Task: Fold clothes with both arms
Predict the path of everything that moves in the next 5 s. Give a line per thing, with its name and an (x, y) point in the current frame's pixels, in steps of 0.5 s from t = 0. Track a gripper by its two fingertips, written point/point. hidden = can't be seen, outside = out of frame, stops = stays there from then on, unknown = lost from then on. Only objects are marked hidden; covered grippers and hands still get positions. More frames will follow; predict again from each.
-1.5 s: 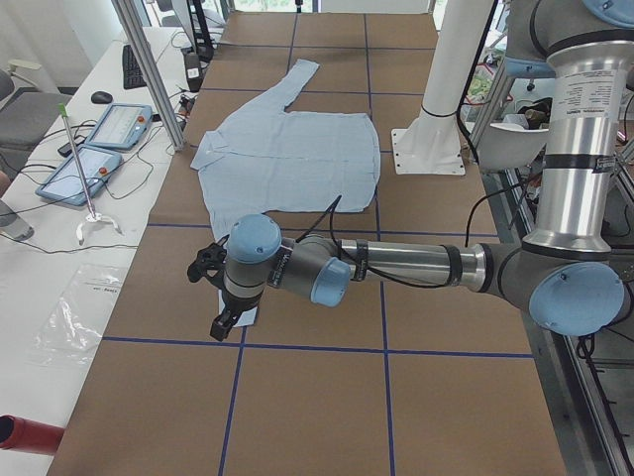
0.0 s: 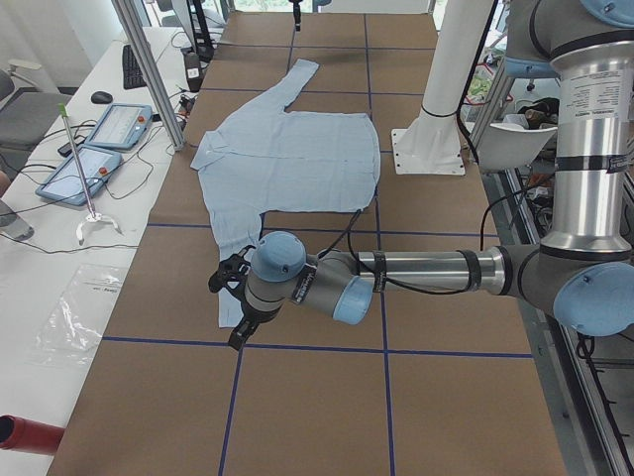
robot's left gripper: (240, 342)/(263, 312) (237, 338)/(262, 309) (241, 334)/(264, 304) (244, 332)/(266, 302) (245, 332)/(267, 302) (245, 332)/(267, 302) (245, 332)/(267, 302) (245, 332)/(267, 302) (245, 331)/(267, 302) (244, 325)/(267, 296) (247, 325)/(270, 296)
robot's right gripper: (298, 31)/(297, 25) (297, 46)/(297, 40) (299, 54)/(298, 47) (299, 60)/(298, 52) (300, 62)/(299, 54) (300, 62)/(300, 56) (300, 63)/(301, 58) (300, 61)/(300, 61) (296, 60)/(296, 60) (294, 82)/(294, 82) (274, 107)/(274, 107)

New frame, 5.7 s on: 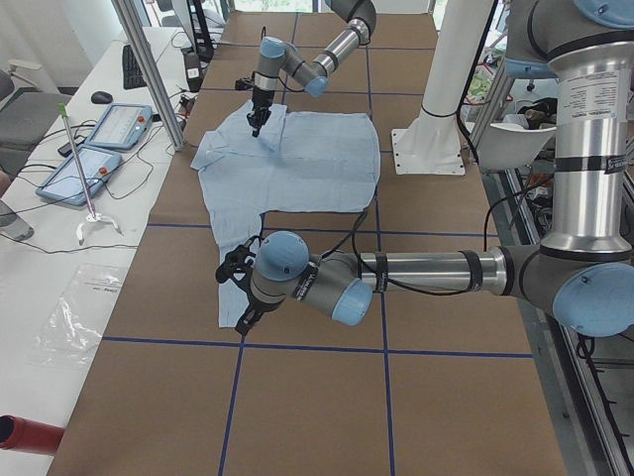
robot's left gripper: (247, 326)/(269, 296) (247, 325)/(269, 296) (247, 325)/(269, 296) (247, 324)/(270, 295) (247, 318)/(266, 289) (244, 319)/(255, 289) (248, 317)/(259, 289) (250, 323)/(258, 295) (251, 321)/(258, 297) (254, 324)/(260, 302) (255, 323)/(259, 306)
robot's right gripper: (255, 137)/(255, 136) (258, 148)/(258, 148) (255, 150)/(256, 150) (247, 155)/(252, 154) (248, 145)/(263, 144) (264, 122)/(277, 119) (268, 119)/(280, 116) stops

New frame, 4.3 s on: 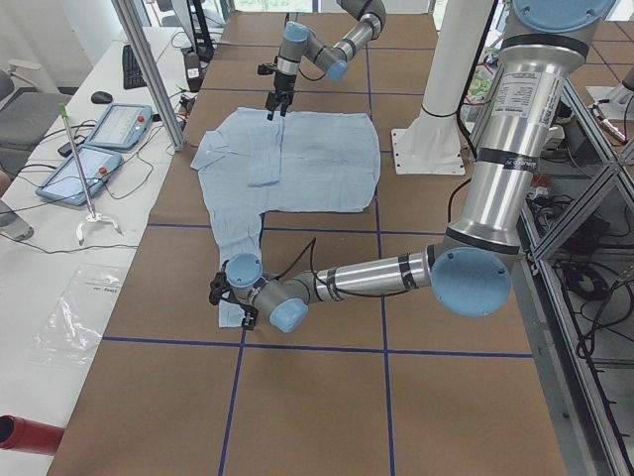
robot's left gripper: (253, 323)/(259, 300) (255, 324)/(260, 304) (254, 322)/(258, 305) (248, 324)/(253, 305) (248, 326)/(253, 308) (248, 326)/(253, 308) (249, 326)/(253, 308) (250, 326)/(254, 308) (252, 321)/(254, 315) (252, 309)/(252, 309) (242, 254)/(242, 253)

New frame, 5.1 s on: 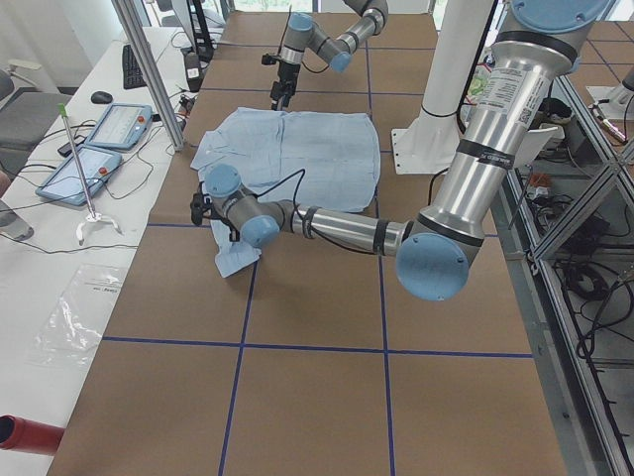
robot's left gripper: (240, 235)/(240, 235) (261, 163)/(261, 162) (272, 116)/(272, 116) (280, 107)/(280, 107) (287, 109)/(283, 100) (294, 116)/(287, 97) (299, 147)/(298, 124) (299, 166)/(299, 143) (303, 172)/(302, 149) stops
robot's right gripper: (274, 110)/(285, 107) (270, 86)/(278, 82) (275, 76)/(280, 71) (275, 74)/(281, 69) (276, 74)/(282, 68) (285, 91)/(291, 85) (320, 109)/(329, 101) (345, 113)/(355, 104) (354, 118)/(364, 109) (358, 120)/(369, 111) (359, 121)/(369, 113)

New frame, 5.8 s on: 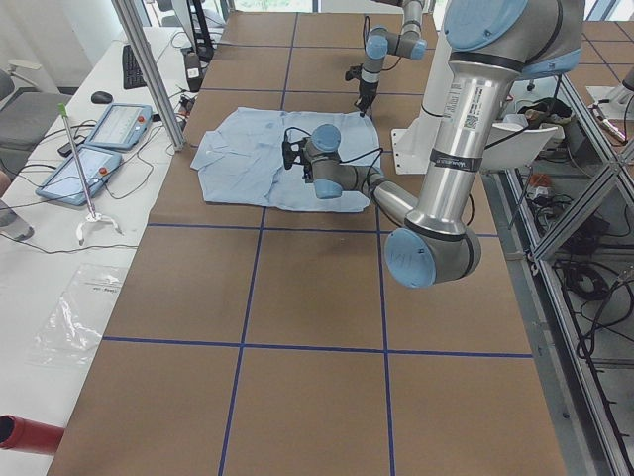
robot's left gripper: (304, 177)/(302, 155) (308, 189)/(305, 170) (337, 203)/(333, 182) (357, 206)/(353, 192) (361, 210)/(355, 196) (363, 210)/(357, 198) (367, 212)/(361, 201) (367, 213)/(362, 204) (364, 206)/(363, 204) (364, 202)/(364, 202) (372, 185)/(372, 185)

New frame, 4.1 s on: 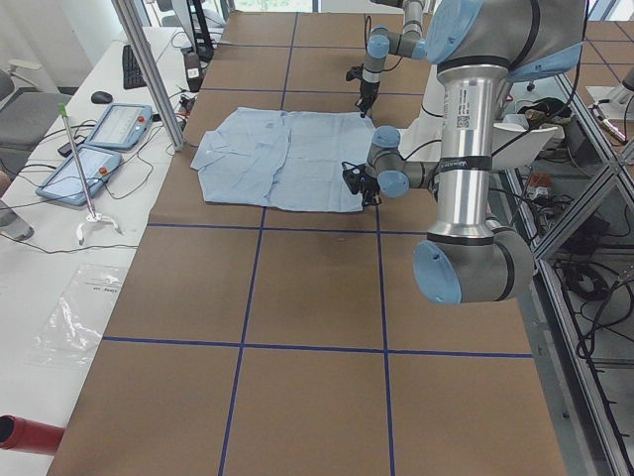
light blue shirt: (286, 162) (289, 158) (292, 154) (291, 153) (285, 154) (280, 156) (274, 157) (267, 159) (265, 158) stops
robot's left gripper: (364, 205)/(364, 205) (365, 198)/(365, 198) (375, 178)/(375, 178) (385, 160)/(385, 160) (371, 149)/(371, 149) (327, 148)/(327, 148) (293, 158)/(293, 158) (257, 171)/(257, 170) (227, 182)/(227, 182) (218, 189)/(218, 189) (218, 195)/(218, 195)
robot's right gripper: (362, 117)/(363, 117) (362, 115)/(362, 115) (365, 102)/(365, 102) (371, 90)/(371, 90) (356, 86)/(356, 86) (323, 82)/(323, 82) (296, 76)/(296, 76) (267, 89)/(267, 89) (246, 92)/(246, 92) (243, 97)/(243, 97) (242, 101)/(242, 101)

